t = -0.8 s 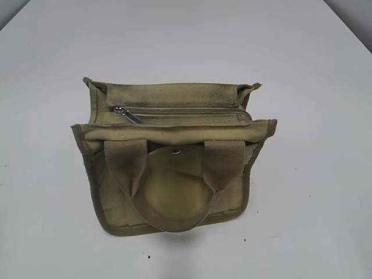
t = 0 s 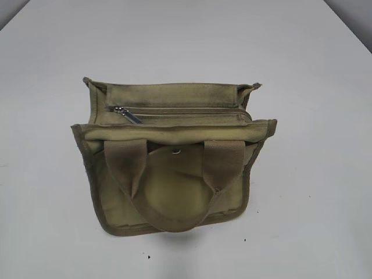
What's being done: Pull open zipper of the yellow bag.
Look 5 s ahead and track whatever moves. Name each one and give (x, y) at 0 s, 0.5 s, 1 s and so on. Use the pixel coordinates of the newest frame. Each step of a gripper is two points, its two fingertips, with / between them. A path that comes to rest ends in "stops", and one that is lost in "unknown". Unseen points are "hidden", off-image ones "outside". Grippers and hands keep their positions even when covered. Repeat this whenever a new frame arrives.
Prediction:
metal zipper pull: (128, 115) (128, 115) (128, 115) (129, 113) (131, 112) (133, 110) (133, 110) (132, 111) (131, 112) (189, 104) (236, 102)
robot's left gripper: outside outside outside (23, 98)/(39, 81) (97, 106)/(114, 92) (117, 103)/(128, 94) (131, 91)/(131, 91) stops
robot's right gripper: outside outside outside (316, 107)/(350, 79) (205, 93)/(230, 66) (154, 93)/(176, 63) (132, 103)/(147, 81) (126, 111)/(141, 89) (135, 114)/(141, 104) (162, 114)/(162, 114) (259, 105)/(259, 105)

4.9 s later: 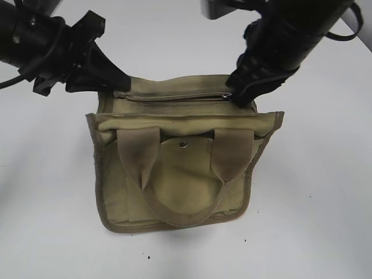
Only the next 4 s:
metal zipper pull: (233, 98) (247, 115) (250, 118) stops
robot's left gripper: (132, 90)/(132, 90) (130, 92)/(130, 92) (59, 54)/(71, 52) outside outside stops
robot's right gripper: (239, 103)/(239, 103) (269, 111)/(271, 109) (326, 108)/(356, 96) outside outside stops

